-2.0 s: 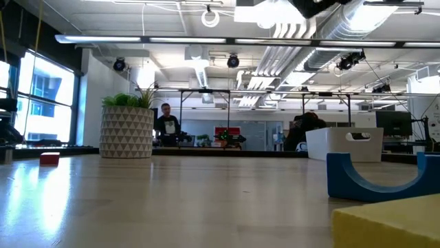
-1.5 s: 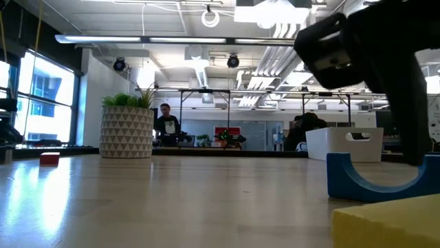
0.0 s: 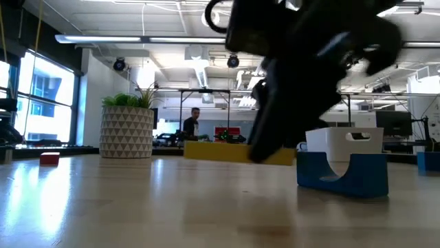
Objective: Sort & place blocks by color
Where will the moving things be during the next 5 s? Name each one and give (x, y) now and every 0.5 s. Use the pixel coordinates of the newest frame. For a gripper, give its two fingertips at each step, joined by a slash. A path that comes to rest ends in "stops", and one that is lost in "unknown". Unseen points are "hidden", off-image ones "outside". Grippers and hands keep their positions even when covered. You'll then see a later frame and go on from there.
yellow rectangular block: (239, 153) (191, 107) (233, 100) (271, 97) (294, 106) (318, 115) (338, 126) hidden hidden hidden hidden
robot's left gripper: outside (37, 55)/(43, 38) (83, 67)/(93, 56) (94, 77)/(109, 69) (94, 81)/(111, 73) (97, 88)/(116, 82) (85, 107)/(106, 104) (54, 111)/(78, 112) (41, 120)/(67, 122) (37, 132)/(63, 133) (35, 149)/(62, 149)
robot's right gripper: (260, 158)/(255, 158) (199, 111)/(203, 112) (231, 101)/(235, 99) (279, 97)/(280, 94) (314, 104)/(314, 100) (332, 115)/(334, 112) (335, 122)/(338, 117) (334, 123)/(337, 117) (331, 124)/(335, 120) stops

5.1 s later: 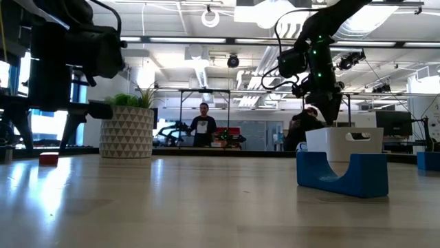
red rectangular block: (49, 158) (49, 158) (49, 159) (99, 135) (129, 121) hidden hidden hidden hidden hidden hidden
robot's left gripper: (34, 150)/(60, 150) (34, 161)/(59, 160) (46, 158)/(56, 158) (81, 143)/(88, 142) (153, 105)/(157, 99) (154, 66)/(153, 55) outside outside outside outside outside
robot's right gripper: (331, 124)/(335, 120) (331, 124)/(335, 120) (334, 124)/(338, 120) (332, 103)/(339, 102) (310, 83)/(320, 87) (256, 33)/(261, 46) outside outside outside outside outside

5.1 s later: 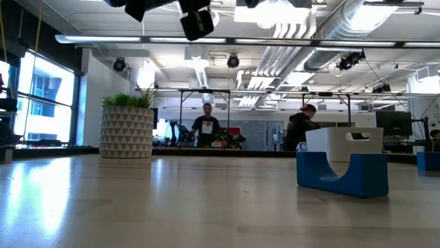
red rectangular block: hidden (248, 12) (297, 27) hidden hidden hidden hidden hidden hidden hidden hidden
robot's left gripper: outside (230, 19)/outside (230, 21)/outside (231, 21)/outside (231, 21)/outside (231, 22)/outside (231, 22)/outside (231, 23)/outside (205, 59)/(207, 38) (186, 43)/(187, 23) (169, 47)/(169, 30)
robot's right gripper: outside outside (337, 12)/(337, 16) outside outside outside outside outside (434, 46)/outside (377, 66)/(385, 70) (363, 79)/(370, 80)

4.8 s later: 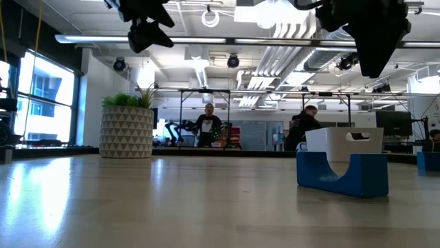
robot's left gripper: (177, 39)/(177, 21) (168, 48)/(167, 31) (169, 50)/(169, 35) (169, 52)/(171, 39) stops
robot's right gripper: (368, 76)/(374, 77) (364, 81)/(372, 81) (370, 84)/(375, 82) (369, 88)/(373, 85) (395, 116)/(407, 114) (390, 117)/(407, 115) (416, 143)/(437, 140) (426, 141)/(435, 140) (428, 141)/(429, 140) (439, 152)/(435, 150) (439, 164)/(435, 161)

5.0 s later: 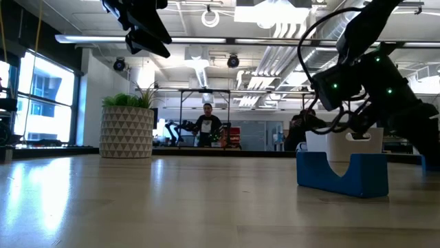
blue rectangular block: (434, 162) (364, 112) (293, 63) (229, 12) hidden hidden hidden hidden hidden (142, 12) hidden
robot's left gripper: (170, 53)/(172, 41) (170, 53)/(172, 41) (171, 52)/(173, 40) (193, 17)/(190, 6) outside outside outside outside outside (168, 15)/(163, 12) (101, 23)/(92, 16)
robot's right gripper: (439, 164)/(435, 161) (425, 157)/(426, 156) (290, 88)/(294, 93) (230, 13)/(235, 24) outside outside outside/(198, 2) outside/(198, 3) outside/(198, 6) outside/(202, 11) outside/(210, 14)

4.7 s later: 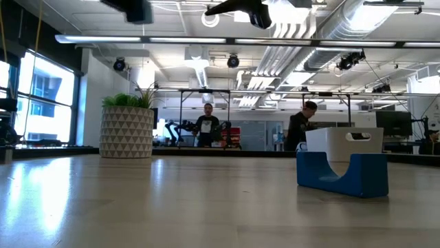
robot's left gripper: (153, 10)/(147, 6) (42, 27)/(27, 17) outside outside outside outside outside outside outside outside (125, 5)/outside
robot's right gripper: outside/(205, 12) outside/(219, 24) (226, 14)/(241, 39) (251, 15)/(267, 40) (282, 47)/(301, 70) (287, 56)/(304, 78) (260, 15)/(275, 47) (262, 42)/(279, 70) (299, 123)/(316, 136) (299, 138)/(319, 147) (301, 157)/(322, 164)

